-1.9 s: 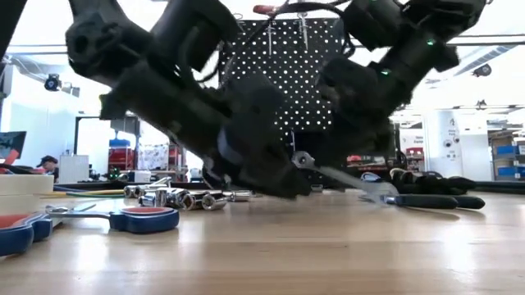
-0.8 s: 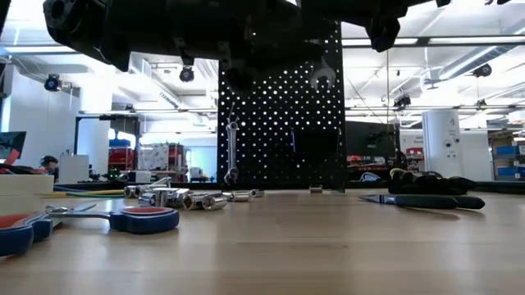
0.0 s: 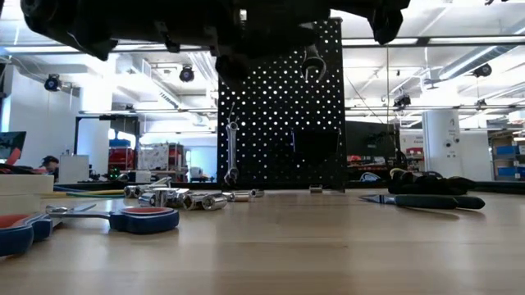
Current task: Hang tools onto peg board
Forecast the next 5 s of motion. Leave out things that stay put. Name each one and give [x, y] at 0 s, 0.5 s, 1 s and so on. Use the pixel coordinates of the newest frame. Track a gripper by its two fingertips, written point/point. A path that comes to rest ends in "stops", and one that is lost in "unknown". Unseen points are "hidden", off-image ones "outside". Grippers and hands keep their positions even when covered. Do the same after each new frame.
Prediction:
silver combination wrench: [308, 34] [307, 27] [301, 24] [271, 53] [235, 110] [239, 124] [241, 137] [237, 145] [236, 150] stops
robot's left gripper: [318, 34]/[326, 12] [299, 31]/[311, 13] [312, 13]/[314, 10] [273, 54]/[273, 54] [240, 119]/[240, 119] [249, 134]/[249, 134] [246, 138]/[246, 138] [239, 153]/[243, 149] [226, 154]/[230, 148] [252, 158]/[257, 153] [266, 182]/[269, 178]
robot's right gripper: outside outside outside [322, 18]/[322, 18] [327, 32]/[327, 32] [329, 42]/[329, 42] [330, 47]/[330, 47] [337, 63]/[338, 64] [384, 147]/[387, 146] [384, 171]/[384, 171] [350, 169]/[350, 169]

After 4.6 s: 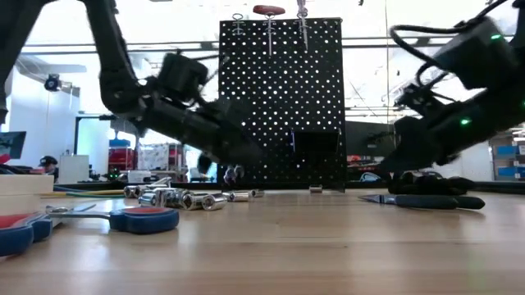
robot's left gripper: [261, 162]/[266, 157] [260, 181]/[262, 177] [241, 189]/[243, 187] [250, 188]/[258, 185] [260, 202]/[266, 201] [273, 156]/[274, 155] [300, 101]/[302, 100] [301, 117]/[313, 116] [301, 111]/[312, 108] [268, 148]/[278, 147] [252, 164]/[261, 164]
robot's right gripper: [376, 170]/[376, 170] [342, 159]/[342, 159] [310, 117]/[310, 117] [323, 113]/[324, 119] [327, 118]/[329, 126] [334, 128]/[334, 131] [335, 125]/[335, 129] [344, 135]/[345, 138] [375, 174]/[377, 175] [346, 161]/[347, 161] [351, 174]/[359, 171]

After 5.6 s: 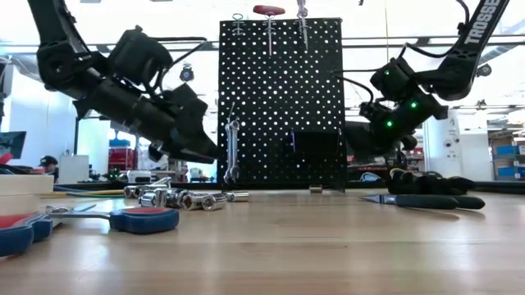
silver combination wrench: [235, 151] [226, 151] [211, 151] [196, 151] [184, 152] [182, 152] [182, 152] [183, 152] [184, 152] [183, 152] [178, 152]
black pegboard: [281, 104] [275, 103] [261, 103] [246, 103] [235, 98] [235, 97] [235, 97] [235, 100] [235, 102] [234, 104] [228, 104]
chrome socket: [316, 188] [316, 188] [309, 189] [295, 189] [282, 189] [281, 189] [281, 189] [281, 189] [280, 189] [279, 189] [275, 189]
robot's left gripper: [214, 161]/[222, 157] [212, 157]/[221, 152] [211, 156]/[220, 151] [208, 161]/[217, 157] [200, 166]/[209, 163] [199, 167]/[208, 164] [199, 166]/[208, 163] [199, 166]/[208, 163] [198, 165]/[208, 162] [198, 165]/[207, 162] [195, 169]/[205, 167]
robot's right gripper: [354, 159]/[357, 159] [335, 144]/[335, 144] [323, 142]/[324, 142] [298, 161]/[298, 161] [303, 173]/[303, 173] [302, 171]/[307, 170] [290, 169]/[291, 169] [291, 156]/[291, 156] [287, 169]/[288, 169] [281, 177]/[285, 176] [275, 182]/[277, 181]

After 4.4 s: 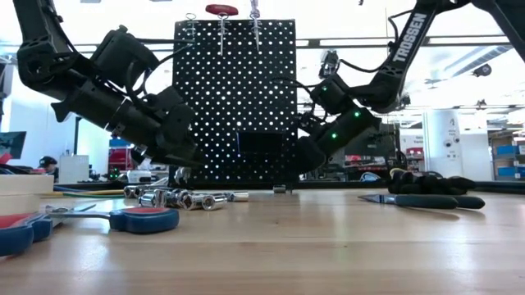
silver combination wrench: [185, 152] [179, 152] [173, 152] stops
black pegboard: [235, 104] [229, 104] [224, 103] stops
small chrome socket: hidden hidden hidden hidden hidden hidden [239, 194] [287, 194] [329, 193] [357, 192] [382, 192]
chrome socket: [280, 189] [276, 189] [272, 189] stops
chrome socket: [133, 192] [133, 192] [133, 192] [133, 192] [133, 192] [126, 192] [119, 193] stops
robot's left gripper: [198, 165]/[207, 162] [196, 167]/[206, 165] [195, 169]/[204, 167] [194, 170]/[203, 169] [224, 174]/[234, 171] [221, 185]/[231, 180] [194, 157]/[202, 151] [178, 113]/[186, 107] [149, 78]/[166, 77] [136, 65]/[152, 64] [144, 86]/[154, 80]
robot's right gripper: [283, 176]/[287, 175] [275, 181]/[277, 180] [280, 184]/[280, 183] [292, 167]/[291, 167] [285, 140]/[285, 140] [295, 142]/[295, 142] [287, 131]/[293, 136] [290, 95]/[295, 102] [283, 84]/[288, 92] [283, 82]/[287, 90] [283, 77]/[286, 84]

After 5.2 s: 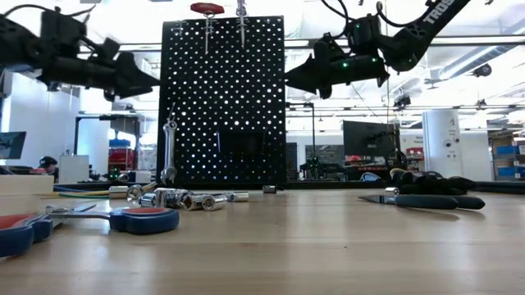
silver combination wrench: [170, 152] [171, 151] [172, 150] [178, 148] [202, 142] [225, 136] [248, 133] [263, 141] [273, 144] [267, 141] [249, 139]
black pegboard: [222, 102] [224, 102] [226, 101] [232, 99] [254, 92] [276, 84] [296, 79] [311, 86] [319, 90] [315, 88] [300, 85]
chrome socket: [269, 189] [269, 189] [269, 189] [269, 189] [269, 189] [269, 189] [269, 189] [269, 189] [266, 190] [248, 193] [237, 200]
robot's left gripper: [153, 89]/[160, 83] [180, 92]/[181, 84] [183, 87]/[183, 85] [190, 92]/[190, 90] [205, 81]/[204, 79] [230, 73]/[229, 71] [253, 64]/[253, 62] [271, 70]/[271, 68] [279, 80]/[279, 78] [270, 69]/[270, 67] [257, 69]/[257, 67]
robot's right gripper: [284, 76]/[287, 83] [285, 75]/[288, 82] [272, 90]/[273, 93] [283, 93]/[283, 96] [311, 78]/[312, 81] [325, 73]/[326, 76] [344, 61]/[345, 63] [358, 70]/[359, 71] [365, 77]/[366, 77] [367, 70]/[367, 72] [349, 76]/[349, 78]

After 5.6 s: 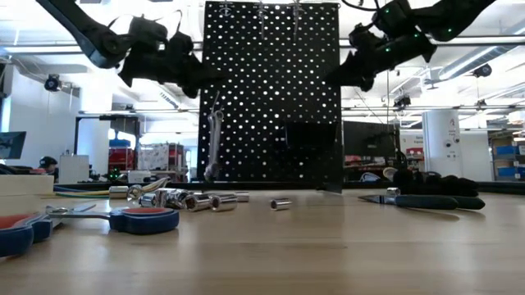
chrome socket: [281, 204] [323, 208] [369, 214] [419, 219] [464, 225] [481, 226] [468, 225] [445, 222] [418, 219] [389, 216] [366, 213]
large chrome socket: [223, 202] [230, 203] [236, 203] [243, 204] [250, 204] [255, 205] stops
robot's left gripper: [225, 76]/[224, 74] [229, 85]/[229, 82] [222, 82]/[221, 79] [216, 81]/[216, 78] [214, 82]/[214, 75] [193, 65]/[192, 55] [168, 62]/[165, 44] [164, 77]/[157, 56] [176, 89]/[170, 69] [183, 93]/[178, 74] [188, 83]/[184, 64]
robot's right gripper: [322, 80]/[323, 82] [321, 79]/[323, 85] [320, 69]/[321, 76] [319, 56]/[320, 65] [322, 60]/[322, 70] [340, 39]/[339, 49] [357, 59]/[358, 71] [358, 120]/[359, 126] [328, 143]/[328, 143] [324, 152]/[325, 152] [335, 156]/[336, 157]

